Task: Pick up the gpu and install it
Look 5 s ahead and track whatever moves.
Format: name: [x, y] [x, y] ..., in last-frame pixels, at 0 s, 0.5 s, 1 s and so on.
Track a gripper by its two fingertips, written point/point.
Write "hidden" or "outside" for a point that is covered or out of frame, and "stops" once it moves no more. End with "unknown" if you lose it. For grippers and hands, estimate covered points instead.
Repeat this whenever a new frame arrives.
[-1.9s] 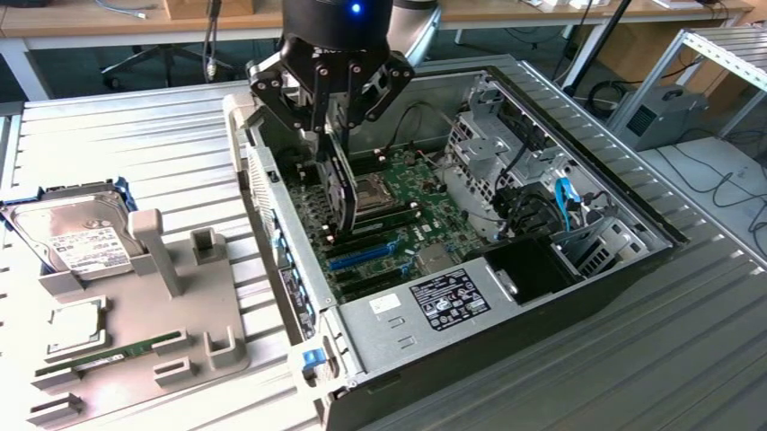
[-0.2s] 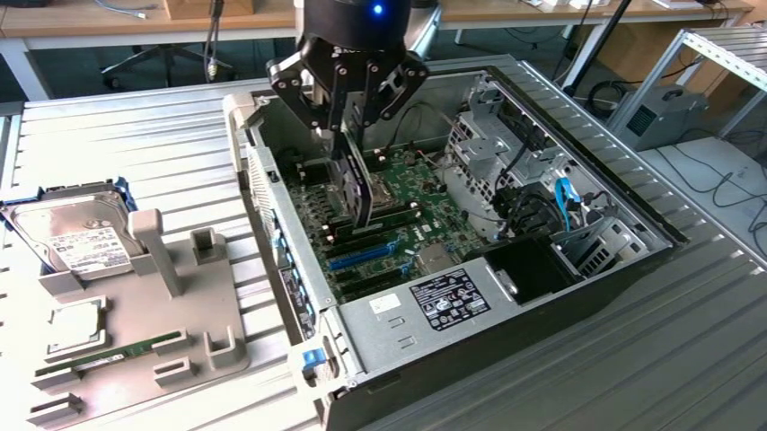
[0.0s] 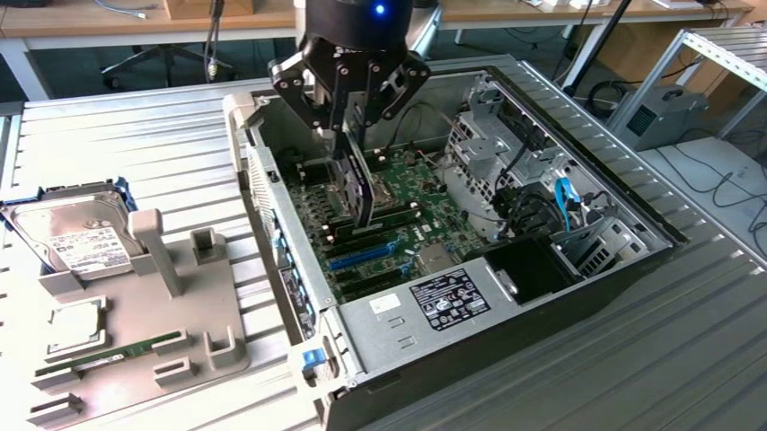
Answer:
black graphics card: [352, 175] [356, 174] [359, 174] [362, 174] [367, 172] [370, 172] [373, 172] [377, 172] [380, 171] [384, 171] [387, 171]
gripper: [355, 150]/[339, 153] [359, 150]/[342, 153] [362, 150]/[346, 152] [365, 149]/[349, 152] [368, 149]/[352, 152] [372, 149]/[356, 151] [375, 149]/[360, 151] [378, 149]/[363, 151] [382, 149]/[366, 151] [384, 149]/[369, 151] [388, 149]/[373, 151]

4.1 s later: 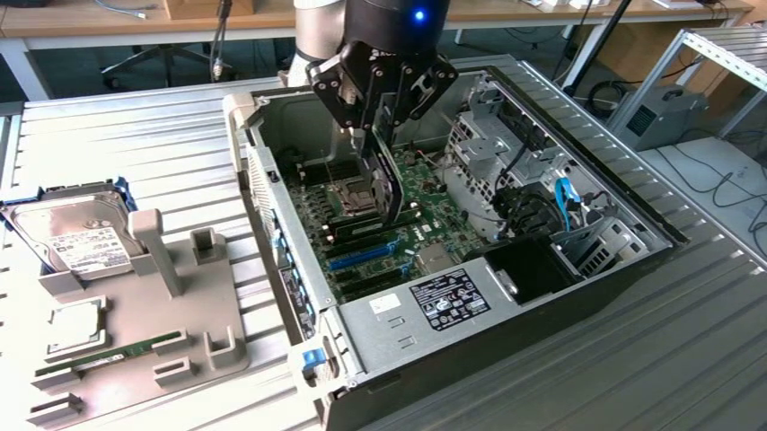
black graphics card: [381, 171] [384, 171] [387, 171] [391, 171] [394, 171] [397, 171] [401, 171] [404, 171] [406, 171] stops
gripper: [382, 149]/[367, 151] [385, 149]/[370, 151] [389, 149]/[374, 151] [391, 149]/[377, 151] [395, 148]/[380, 151] [399, 149]/[384, 151] [402, 149]/[387, 151] [404, 149]/[390, 151] [407, 149]/[393, 152] stops

